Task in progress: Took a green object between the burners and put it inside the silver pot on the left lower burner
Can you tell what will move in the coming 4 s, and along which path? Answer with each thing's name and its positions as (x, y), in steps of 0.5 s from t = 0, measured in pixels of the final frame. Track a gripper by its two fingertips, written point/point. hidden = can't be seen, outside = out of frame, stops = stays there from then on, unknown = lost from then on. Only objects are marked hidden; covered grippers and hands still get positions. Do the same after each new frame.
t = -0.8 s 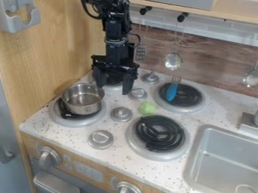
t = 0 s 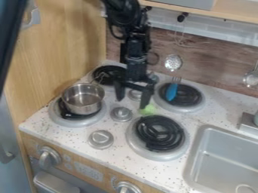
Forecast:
green toy broccoli: (147, 108) (147, 108) (147, 108) (148, 108) (149, 105) (127, 98) (97, 93) (88, 93) (73, 96)
black robot gripper: (120, 101)/(142, 109) (131, 102)/(153, 110) (138, 105)/(160, 112) (139, 108)/(158, 114) (140, 106)/(158, 112) (116, 99)/(135, 104) (86, 96)/(106, 100) (78, 96)/(98, 100) (73, 95)/(98, 100)

